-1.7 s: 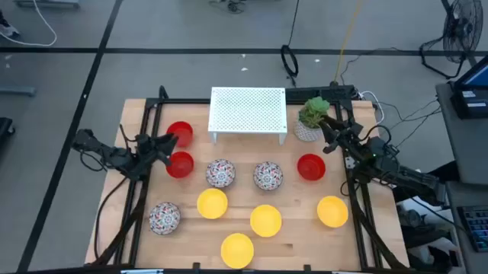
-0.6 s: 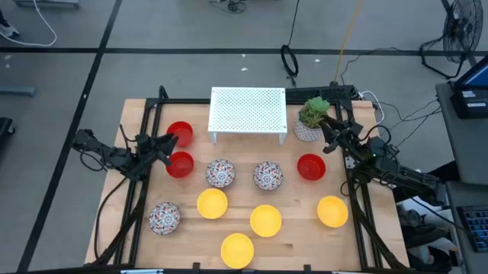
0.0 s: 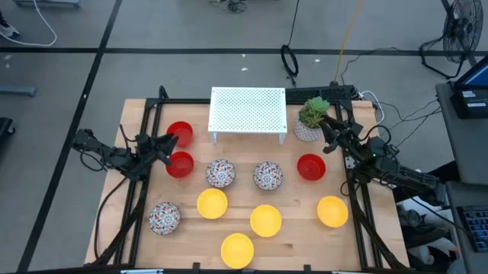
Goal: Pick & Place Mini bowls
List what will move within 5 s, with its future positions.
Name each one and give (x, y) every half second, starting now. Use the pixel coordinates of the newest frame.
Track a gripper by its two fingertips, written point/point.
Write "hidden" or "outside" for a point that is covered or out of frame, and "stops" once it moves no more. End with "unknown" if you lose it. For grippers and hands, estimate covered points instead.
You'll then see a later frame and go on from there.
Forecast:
robot's right gripper: (320, 122)/(324, 117) (320, 122)/(324, 117) (320, 122)/(324, 117) (320, 122)/(324, 117) (320, 122)/(324, 117) (320, 122)/(324, 117) (320, 121)/(324, 117) (314, 132)/(316, 126) (303, 143)/(304, 136) (290, 177)/(288, 169) (278, 193)/(276, 185)

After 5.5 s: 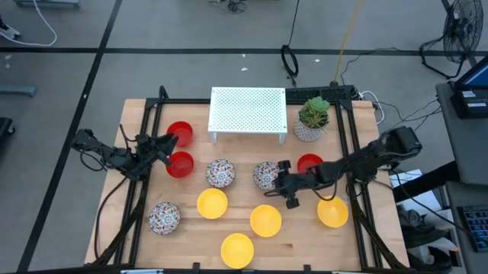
patterned mini bowl: (268, 176) (268, 171) (263, 163) (268, 117) (276, 96) stops
robot's right gripper: (273, 189)/(271, 182) (269, 183)/(269, 183) (260, 184)/(260, 184) (262, 126)/(262, 126) (270, 105)/(270, 105) (270, 102)/(270, 102) (268, 102)/(268, 102) (269, 101)/(269, 101) (270, 101)/(270, 101) (269, 102)/(271, 99) (264, 102)/(268, 95)

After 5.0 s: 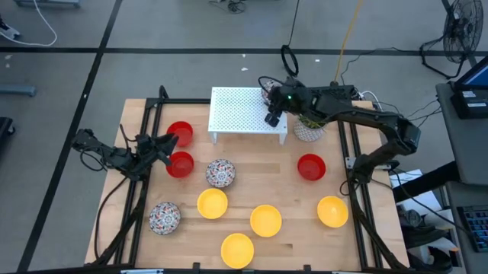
patterned mini bowl: (220, 174) (220, 174) (220, 174) (221, 173) (225, 167) (233, 152) (241, 137) (277, 87) stops
robot's right gripper: (264, 102)/(268, 95) (244, 159)/(244, 151) (231, 187)/(229, 178) (228, 188)/(225, 180) (231, 182)/(229, 176) (230, 185)/(229, 184) (241, 150)/(241, 150) (270, 94)/(270, 94) stops

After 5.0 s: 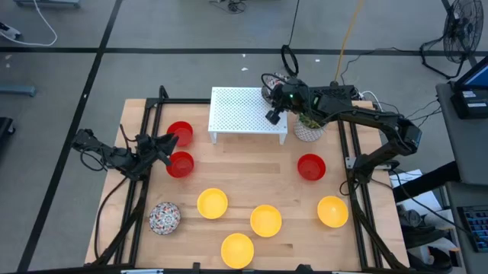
red mini bowl: (180, 164) (180, 164) (180, 164) (180, 164) (180, 164) (180, 164) (180, 164) (180, 164) (180, 164) (181, 164) (199, 167)
robot's left gripper: (174, 133)/(178, 137) (174, 133)/(178, 137) (174, 133)/(178, 137) (174, 133)/(178, 137) (174, 133)/(178, 137) (178, 137)/(180, 142) (186, 145)/(188, 151) (198, 158)/(202, 165) (182, 175)/(188, 180) (188, 175)/(191, 179) (207, 178)/(207, 178)
robot's right gripper: (269, 96)/(269, 96) (269, 97)/(270, 97) (267, 97)/(270, 93) (263, 97)/(267, 91) (267, 121)/(269, 114) (269, 134)/(270, 127) stops

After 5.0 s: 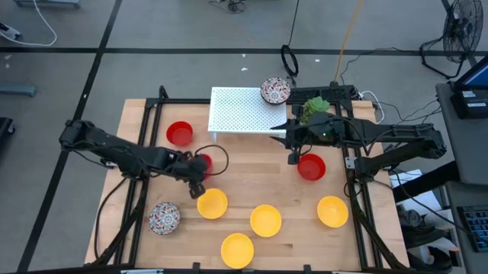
red mini bowl: (199, 167) (220, 123) (222, 95) stops
red mini bowl: (180, 134) (180, 134) (180, 134) (180, 134) (180, 134) (180, 134) (180, 134) (180, 134) (180, 134) (182, 133) (196, 124)
robot's left gripper: (207, 178)/(207, 178) (223, 137)/(224, 137) (227, 105)/(227, 106) (230, 103)/(230, 104) (226, 97)/(230, 105) (198, 118)/(203, 125) (177, 135)/(182, 142) (180, 139)/(185, 145) (183, 143)/(185, 146) (185, 145)/(186, 145) (200, 137)/(200, 137)

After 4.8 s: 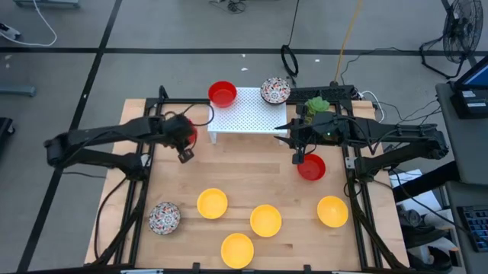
red mini bowl: (185, 131) (209, 114) (220, 97) (220, 93) (220, 89) (220, 86) (221, 89) (222, 91) stops
robot's left gripper: (191, 142)/(191, 143) (215, 128)/(215, 129) (224, 104)/(224, 105) (225, 97)/(225, 98) (225, 96)/(226, 98) (226, 95)/(227, 97) (226, 91)/(230, 98) (248, 107)/(250, 116) (235, 139)/(236, 148) (219, 183)/(220, 191) (213, 205)/(214, 214)

